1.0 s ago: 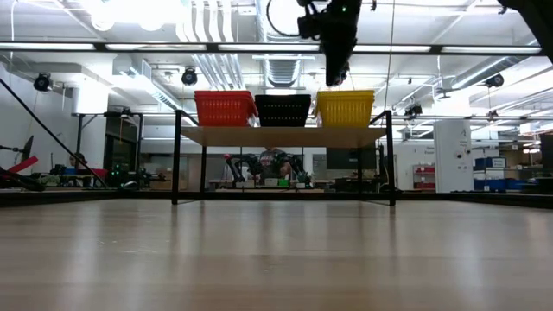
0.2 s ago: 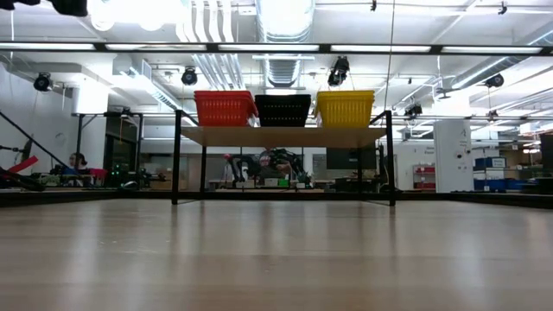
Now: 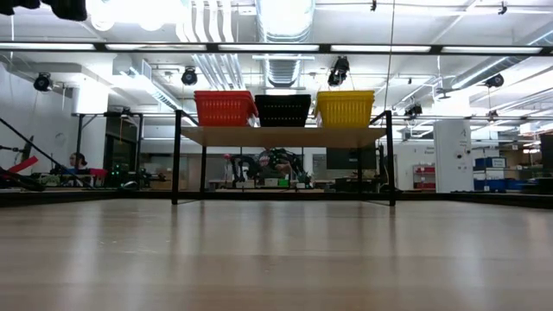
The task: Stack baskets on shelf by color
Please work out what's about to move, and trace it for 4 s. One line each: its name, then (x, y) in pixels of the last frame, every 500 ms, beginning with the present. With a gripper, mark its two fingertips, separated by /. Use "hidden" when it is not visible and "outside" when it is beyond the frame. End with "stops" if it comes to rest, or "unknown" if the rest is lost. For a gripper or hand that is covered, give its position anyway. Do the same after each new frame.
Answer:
robot's left gripper: outside outside outside outside (102, 27)/(93, 24) (102, 39)/(92, 37) stops
robot's right gripper: outside outside outside (442, 4)/(442, 4) (437, 84)/(437, 84) (427, 86)/(427, 86) (425, 94)/(425, 94) stops

